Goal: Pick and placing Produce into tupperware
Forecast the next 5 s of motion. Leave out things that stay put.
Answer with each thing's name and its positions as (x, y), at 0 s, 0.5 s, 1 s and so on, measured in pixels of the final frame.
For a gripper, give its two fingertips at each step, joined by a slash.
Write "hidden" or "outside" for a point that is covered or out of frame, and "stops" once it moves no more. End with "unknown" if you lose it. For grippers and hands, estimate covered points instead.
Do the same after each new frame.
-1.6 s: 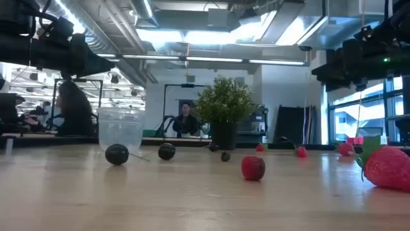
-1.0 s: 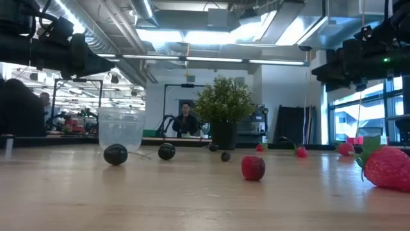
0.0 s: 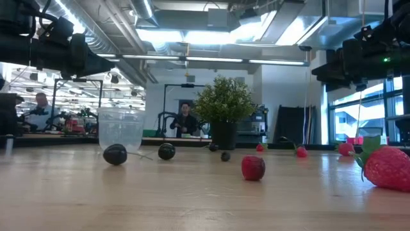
robot's left gripper: (111, 69)/(114, 66) (111, 69)/(114, 67) (111, 69)/(114, 66) (111, 69)/(114, 67) (111, 69)/(114, 66) (112, 69)/(116, 64) (111, 57)/(116, 50) (120, 14)/(119, 6) (156, 0)/outside outside (149, 77)/(138, 66)

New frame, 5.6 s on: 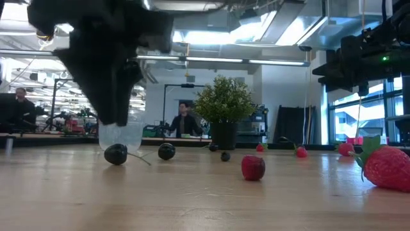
dark cherry with stem: (116, 155) (115, 155) (115, 155) (116, 154) (116, 154) (118, 145) (125, 104) (132, 62) (128, 80) (126, 108) (127, 118)
robot's left gripper: (123, 127)/(110, 125) (131, 131)/(120, 129) (123, 145)/(113, 145) (128, 160)/(119, 163) (125, 161)/(118, 164) (119, 163)/(115, 164) (133, 133)/(131, 130) (142, 61)/(145, 58) (129, 89)/(132, 88) (126, 115)/(128, 115) (126, 117)/(129, 117)

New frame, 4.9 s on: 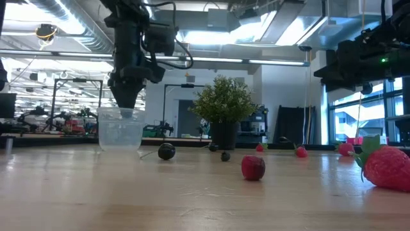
dark cherry with stem: (126, 112) (128, 143) stops
dark cherry with stem: (167, 151) (167, 151) (167, 151) (167, 151) (167, 151) (167, 151) (167, 151) (167, 151) (166, 151) (166, 151) (155, 107)
robot's left gripper: (126, 117)/(129, 117) (131, 104)/(134, 104) (178, 43)/(178, 37) (176, 77)/(173, 66) (175, 116)/(174, 112) (173, 131)/(172, 130) (170, 145)/(167, 147) (172, 152)/(169, 155) (170, 161)/(168, 164) (163, 165)/(161, 167) (152, 114)/(151, 113)

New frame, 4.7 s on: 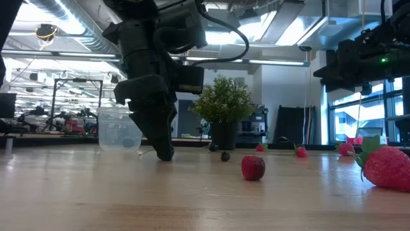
dark cherry with stem: (165, 151) (147, 77) (138, 96) (131, 118) (127, 142) stops
robot's left gripper: (162, 162)/(160, 164) (151, 83)/(151, 81) (134, 94)/(135, 93) (132, 117)/(134, 118) (137, 106)/(139, 105) (182, 64)/(181, 57) (224, 80)/(229, 66) (246, 123)/(257, 118) (224, 125)/(234, 119) (222, 129)/(231, 128) (230, 145)/(240, 146)

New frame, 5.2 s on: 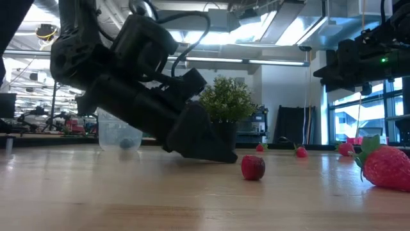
small dark berry: hidden hidden hidden (223, 157) hidden hidden hidden hidden hidden (133, 145) (133, 145)
robot's left gripper: (227, 159)/(236, 163) (228, 162)/(237, 166) (227, 170)/(231, 172) (228, 169)/(230, 170) (203, 103)/(204, 102) (140, 77)/(141, 76) (125, 98)/(127, 98) (130, 125)/(131, 125) (132, 125)/(135, 125) (129, 101)/(133, 100) (174, 43)/(179, 34)

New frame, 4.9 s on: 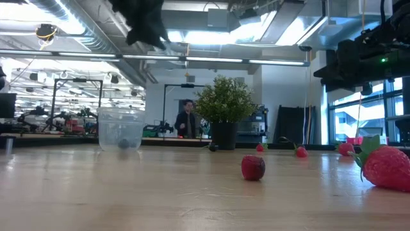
robot's left gripper: (166, 49)/(171, 43) (200, 38)/(207, 28) (219, 67)/(229, 57) (211, 90)/(227, 92) (206, 127)/(225, 129) (209, 143)/(229, 146) (207, 151)/(227, 153) (208, 151)/(229, 153) (208, 150)/(229, 152) (207, 149)/(227, 152) (203, 146)/(223, 150)

